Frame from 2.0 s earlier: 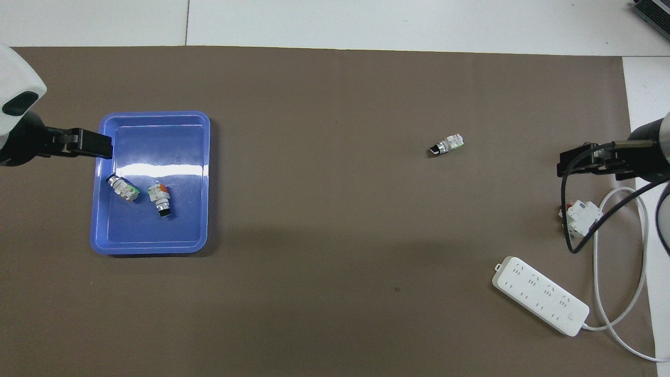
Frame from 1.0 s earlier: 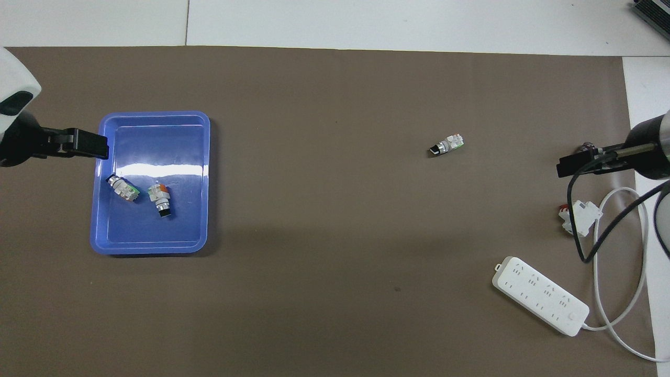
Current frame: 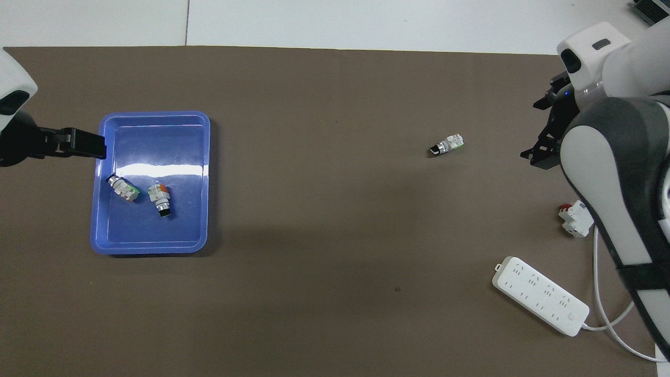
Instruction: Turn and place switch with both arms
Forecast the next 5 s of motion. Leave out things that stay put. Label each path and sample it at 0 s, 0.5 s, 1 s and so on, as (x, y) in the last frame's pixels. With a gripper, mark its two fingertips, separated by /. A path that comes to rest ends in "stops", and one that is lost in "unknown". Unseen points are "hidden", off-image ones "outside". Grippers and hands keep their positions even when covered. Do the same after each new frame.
white switch with black knob: (447, 145) (447, 145) (447, 145) (447, 145) (447, 145) (447, 145) (447, 149) (442, 137) (402, 136) (348, 142) (308, 144)
robot's left gripper: (95, 152)/(36, 152) (95, 152)/(36, 152) (94, 152)/(35, 152) (101, 163)/(43, 164) (99, 166)/(41, 167) (100, 166)/(43, 167) (116, 173)/(63, 174) (148, 171)/(112, 179) (203, 158)/(182, 175) (257, 151)/(243, 168) (274, 137)/(264, 153)
robot's right gripper: (537, 108)/(525, 154) (493, 107)/(493, 149) (458, 115)/(466, 150) (449, 115)/(460, 147) (444, 128)/(454, 157) (445, 135)/(452, 159) (447, 144)/(451, 156) (442, 132)/(445, 144) (406, 128)/(409, 143) (342, 131)/(343, 148) (306, 133)/(305, 150)

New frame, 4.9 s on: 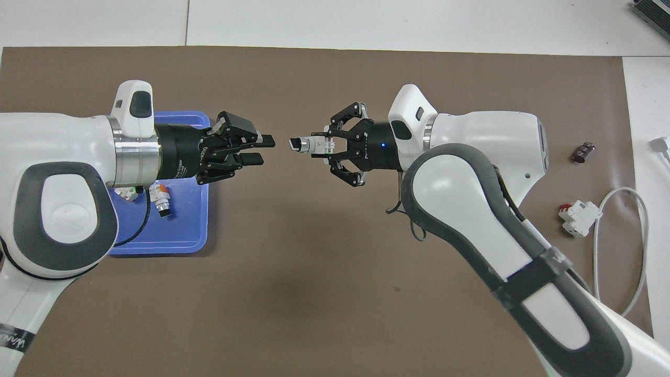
white switch with black knob: (312, 145) (296, 144) (296, 142) (294, 141) (295, 145) (296, 146) (296, 146) (298, 147) (299, 148) stops
robot's left gripper: (269, 139)/(258, 156) (281, 132)/(274, 146) (280, 131)/(274, 143) (261, 113)/(255, 128) (266, 114)/(259, 128) (272, 122)/(265, 134) (276, 133)/(269, 143) (277, 136)/(272, 143) (277, 140)/(275, 144) (279, 141)/(277, 145) (282, 138)/(281, 144)
robot's right gripper: (313, 135)/(313, 153) (295, 133)/(293, 151) (296, 132)/(294, 149) (297, 133)/(295, 151) (298, 136)/(296, 153) (299, 136)/(296, 154) (299, 137)/(297, 154) (300, 138)/(297, 155) (301, 140)/(299, 157) (303, 140)/(301, 158) (307, 137)/(304, 155)

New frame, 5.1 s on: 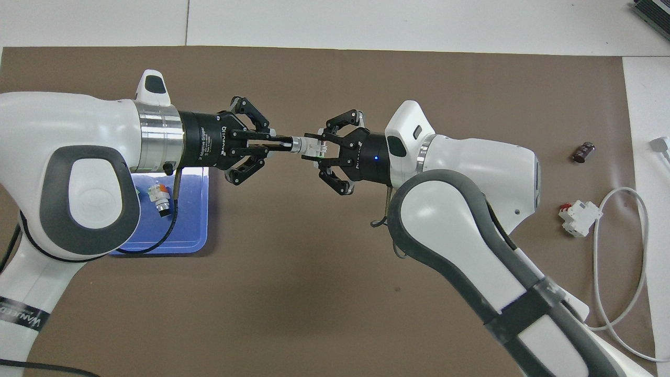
white switch with black knob: (305, 146) (306, 142) (305, 144) (304, 144) (304, 143) (304, 143) (302, 140) (296, 135) (294, 153) (254, 174) (206, 192)
robot's left gripper: (282, 138)/(281, 144) (283, 136)/(284, 142) (281, 139)/(283, 144) (280, 141)/(283, 145) (280, 139)/(283, 143) (279, 139)/(282, 143) (274, 134)/(277, 138) (263, 124)/(266, 128) (274, 146)/(274, 152) (252, 173)/(249, 177) (193, 181)/(189, 184)
robot's right gripper: (307, 137)/(305, 154) (310, 133)/(307, 151) (308, 134)/(306, 152) (308, 135)/(305, 153) (308, 134)/(305, 152) (308, 134)/(305, 151) (310, 131)/(306, 154) (323, 115)/(314, 166) (371, 96)/(363, 148) (414, 103)/(398, 152) (453, 106)/(421, 147)

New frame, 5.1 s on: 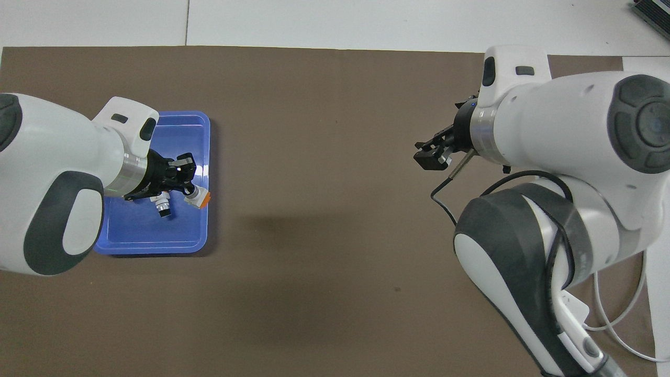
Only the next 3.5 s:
white switch with black knob: (196, 196) (169, 199) (186, 214) (185, 223) stops
robot's left gripper: (184, 183)/(179, 185) (159, 189)/(154, 190) (153, 189)/(136, 189) (122, 189)/(93, 188) (87, 190)/(44, 188) (90, 172)/(36, 171) (87, 166)/(36, 165) (97, 164)/(50, 163)
robot's right gripper: (460, 107)/(422, 144) (490, 127)/(439, 136) (566, 139)/(512, 135) (621, 167)/(565, 158) (633, 169)/(576, 160) (627, 172)/(569, 163) (623, 177)/(566, 169) (623, 178)/(566, 172)

